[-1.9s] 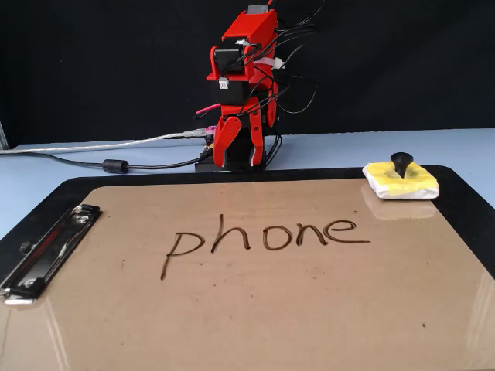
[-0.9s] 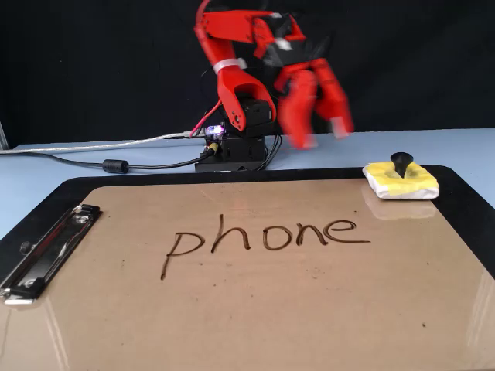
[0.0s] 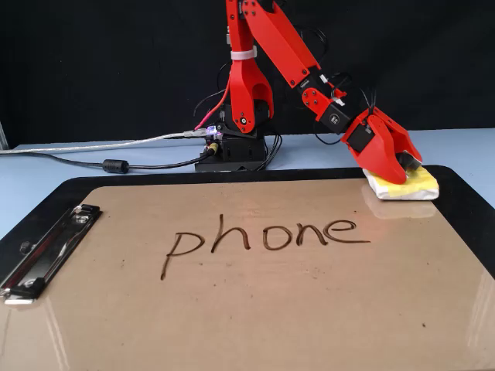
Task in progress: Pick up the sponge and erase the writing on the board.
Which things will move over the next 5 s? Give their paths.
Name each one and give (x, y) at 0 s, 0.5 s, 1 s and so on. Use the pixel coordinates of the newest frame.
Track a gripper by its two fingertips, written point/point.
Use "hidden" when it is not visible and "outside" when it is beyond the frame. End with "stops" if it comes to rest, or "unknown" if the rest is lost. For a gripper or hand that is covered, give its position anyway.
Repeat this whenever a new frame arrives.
yellow and white sponge with black knob: (401, 179) (401, 179) (400, 180) (229, 148) (179, 207) (173, 225) (168, 243) (171, 245) (189, 222) (200, 214) (185, 240)
red robot gripper: (404, 182)/(420, 165) (401, 182)/(414, 165) (404, 182)/(413, 165) (210, 139)/(238, 143) (162, 205)/(188, 211) (154, 221)/(180, 227) (146, 238)/(172, 243) (149, 239)/(175, 243) (169, 217)/(193, 221) (181, 210)/(205, 213) (163, 233)/(190, 237)

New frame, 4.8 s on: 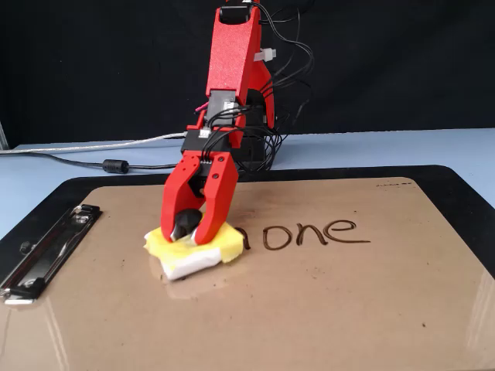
yellow and white sponge with black knob: (193, 247) (172, 230) (226, 199) (217, 226) (211, 201) (217, 200) (240, 232) (245, 224) (229, 215) (221, 208) (246, 206)
red robot gripper: (171, 241)/(198, 243) (152, 221)/(177, 226) (209, 195)/(233, 197) (196, 222)/(222, 224) (192, 196)/(215, 199) (199, 199)/(220, 202) (220, 235)/(245, 234) (226, 228)/(251, 227) (210, 219)/(230, 220) (203, 213)/(220, 213) (233, 213)/(250, 212)

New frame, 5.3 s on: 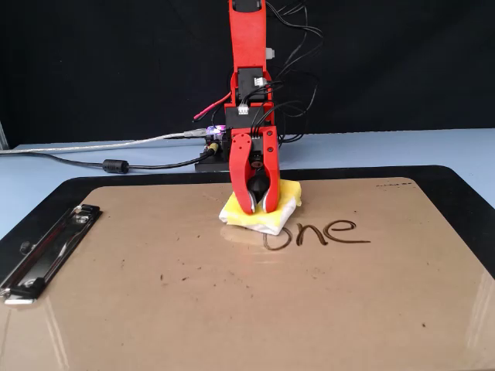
yellow and white sponge with black knob: (261, 205) (276, 233) (285, 237) (287, 218) (290, 199) (307, 195) (328, 197) (342, 202) (330, 209) (320, 213) (357, 183)
red robot gripper: (251, 213)/(268, 212) (268, 240)/(287, 237) (279, 246)/(299, 243) (283, 227)/(301, 224) (288, 208)/(303, 205) (308, 204)/(323, 200) (331, 206)/(347, 200) (345, 211)/(363, 204) (332, 220)/(350, 214) (321, 225)/(338, 220) (365, 191)/(379, 183)

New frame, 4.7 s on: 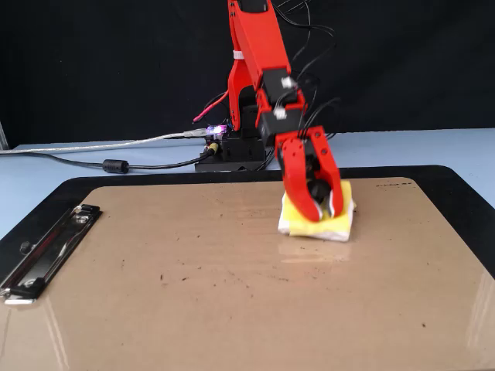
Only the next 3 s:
yellow and white sponge with black knob: (317, 209) (383, 165) (399, 185) stops
red robot gripper: (318, 220)/(335, 216) (397, 172)/(409, 162) (410, 188)/(429, 172) (301, 177)/(330, 169) (217, 168)/(252, 167) (226, 168)/(259, 168) (225, 167)/(259, 167)

